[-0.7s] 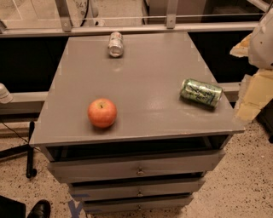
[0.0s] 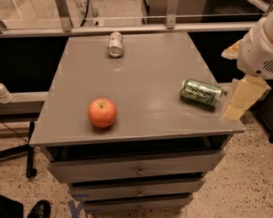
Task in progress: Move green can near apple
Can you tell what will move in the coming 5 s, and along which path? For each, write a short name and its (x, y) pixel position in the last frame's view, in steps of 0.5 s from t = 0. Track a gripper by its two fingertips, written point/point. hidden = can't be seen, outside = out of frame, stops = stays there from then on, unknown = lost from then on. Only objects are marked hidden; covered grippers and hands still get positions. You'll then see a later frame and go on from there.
green can: (201, 92) (201, 92) (201, 92) (193, 90) (184, 87) (172, 87) (154, 93) (141, 97) (137, 99) (134, 101) (134, 102)
robot gripper: (223, 121)/(222, 55) (211, 115)/(216, 59) (198, 108)/(210, 63) (186, 103)/(197, 67) (175, 97)/(184, 71) (161, 96)/(169, 76) (144, 103)/(151, 81) (131, 108)/(137, 85) (127, 109)/(133, 86) (123, 111)/(129, 87) (125, 118)/(131, 85)

